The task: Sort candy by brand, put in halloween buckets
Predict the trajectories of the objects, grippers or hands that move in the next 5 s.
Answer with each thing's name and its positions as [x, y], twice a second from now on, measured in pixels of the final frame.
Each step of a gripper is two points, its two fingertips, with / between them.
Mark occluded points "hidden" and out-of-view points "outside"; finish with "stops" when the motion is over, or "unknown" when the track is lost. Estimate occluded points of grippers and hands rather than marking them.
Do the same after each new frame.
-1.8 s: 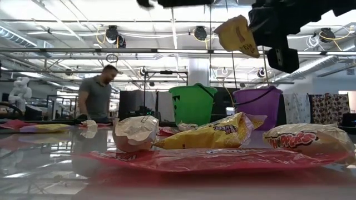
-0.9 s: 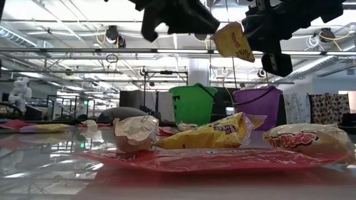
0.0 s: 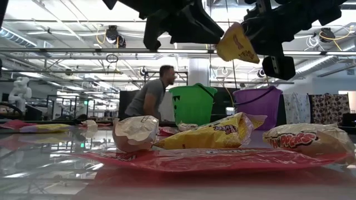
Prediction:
yellow candy packet: [237, 44] [237, 44] [238, 44] [233, 46] [206, 58] [187, 67] hidden hidden hidden hidden hidden
robot's left gripper: [223, 36]/[219, 43] [221, 40]/[216, 46] [221, 39]/[219, 42] [220, 42]/[220, 42] [200, 49]/[200, 49] [180, 64]/[181, 64] [179, 55]/[183, 53] [112, 78]/[112, 75] [78, 110]/[74, 110] [75, 126]/[70, 127] [71, 131]/[71, 131]
robot's right gripper: [232, 57]/[232, 57] [232, 57]/[232, 57] [232, 57]/[232, 57] [227, 59]/[228, 62] [239, 78]/[244, 86] [246, 82]/[251, 90] [247, 83]/[250, 90] [241, 80]/[243, 86] [235, 76]/[238, 83] stops

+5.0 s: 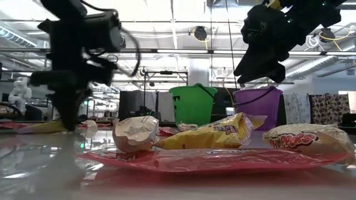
yellow candy packet: [45, 127] [132, 87] hidden hidden hidden hidden hidden hidden hidden hidden hidden
yellow candy packet: [214, 134] [214, 134] [214, 134] [214, 134] [214, 134] [214, 134] [214, 134] [218, 134] [230, 135] [227, 134] [222, 134]
robot's left gripper: [75, 130]/[75, 130] [154, 77]/[154, 77] [187, 50]/[187, 50] [190, 66]/[192, 63] [204, 38]/[205, 31] [202, 60]/[199, 55] [215, 106]/[208, 103] [214, 135]/[206, 136] [227, 158]/[225, 159] [219, 106]/[219, 106] [213, 100]/[211, 99]
robot's right gripper: [235, 76]/[238, 83] [235, 76]/[238, 83] [237, 76]/[239, 83] [238, 76]/[240, 83] [238, 76]/[240, 83] [238, 76]/[240, 83] [242, 80]/[243, 86] [244, 82]/[246, 89] stops

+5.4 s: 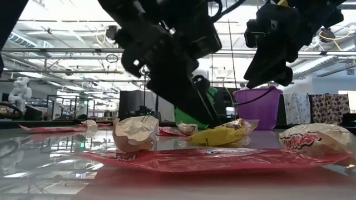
yellow candy packet: [222, 134] [213, 134] [204, 128] [216, 98] [200, 71] [193, 67] [188, 68] [186, 61] [185, 51] [184, 59] [180, 73]
robot's left gripper: [219, 127]/[209, 124] [220, 135]/[209, 134] [202, 143]/[197, 143] [216, 90]/[216, 90] [197, 60]/[197, 60] [183, 67]/[184, 67] [182, 67]/[186, 66] [181, 62]/[187, 61] [181, 50]/[187, 47] [178, 58]/[184, 55] [174, 66]/[181, 63]
robot's right gripper: [245, 81]/[247, 88] [247, 81]/[249, 89] [246, 81]/[248, 88] [246, 81]/[248, 88] [250, 78]/[253, 86] stops

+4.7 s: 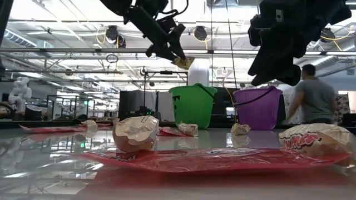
yellow candy packet: [183, 62] [178, 80] hidden hidden hidden hidden hidden hidden hidden hidden hidden
beige Whoppers packet: hidden hidden hidden hidden hidden hidden hidden hidden hidden [262, 56] [253, 74]
robot's left gripper: [178, 61]/[185, 57] [176, 66]/[183, 64] [180, 61]/[188, 55] [158, 47]/[160, 32] [138, 38]/[138, 27] [151, 28]/[153, 17] [156, 29]/[159, 19] [158, 28]/[160, 18] [159, 26]/[162, 15] [169, 11]/outside [172, 20]/[176, 4]
robot's right gripper: [250, 77]/[252, 85] [249, 76]/[252, 85] [250, 76]/[252, 85] [274, 56]/[269, 70] outside outside outside outside outside [272, 63]/[272, 63] [259, 79]/[259, 79]

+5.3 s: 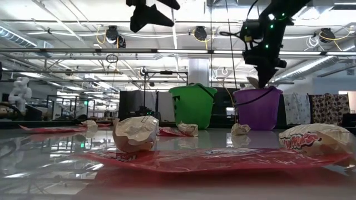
beige Whoppers packet: [240, 129] [240, 129] [240, 129] [240, 129] [240, 129] [245, 128] [245, 128] [230, 84] [240, 85] [250, 85] hidden
robot's left gripper: [173, 24]/[179, 8] [174, 25]/[179, 8] [171, 28]/[175, 13] [168, 31]/[170, 18] [168, 31]/[170, 19] [169, 31]/[171, 18] [168, 32]/[171, 19] [162, 25]/[159, 11] [153, 40]/[155, 30] [118, 74]/[125, 70] [119, 77]/[121, 76]
robot's right gripper: [261, 88]/[261, 88] [260, 87]/[263, 86] [245, 70]/[243, 74] [246, 98]/[241, 98] [241, 118]/[237, 117] [250, 133]/[244, 130] [250, 131]/[250, 131] [239, 81]/[239, 81] [251, 65]/[251, 65] [253, 78]/[254, 78] [253, 81]/[257, 81]

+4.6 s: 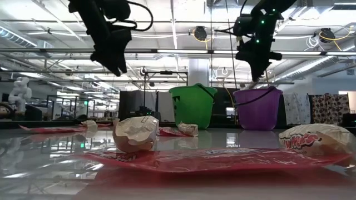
beige Whoppers packet: [90, 125] [90, 125] [90, 125] [90, 125] [90, 125] [90, 124] [101, 120] [151, 62] [162, 33] [163, 34] [164, 39]
robot's left gripper: [120, 76]/[125, 73] [118, 80]/[120, 79] [96, 103]/[100, 106] [85, 114]/[96, 115] [80, 126]/[92, 126] [88, 130]/[96, 130] [105, 123]/[105, 123] [153, 59]/[153, 59] [162, 33]/[162, 33] [162, 33]/[162, 33] [164, 44]/[164, 44]
robot's right gripper: [254, 80]/[255, 80] [248, 79]/[254, 80] [218, 49]/[222, 53] [213, 39]/[217, 44] [213, 38]/[217, 44] [213, 38]/[217, 43] [213, 38]/[217, 44] [211, 37]/[215, 42] [181, 34]/[185, 41] [174, 30]/[178, 37] [169, 30]/[173, 38]

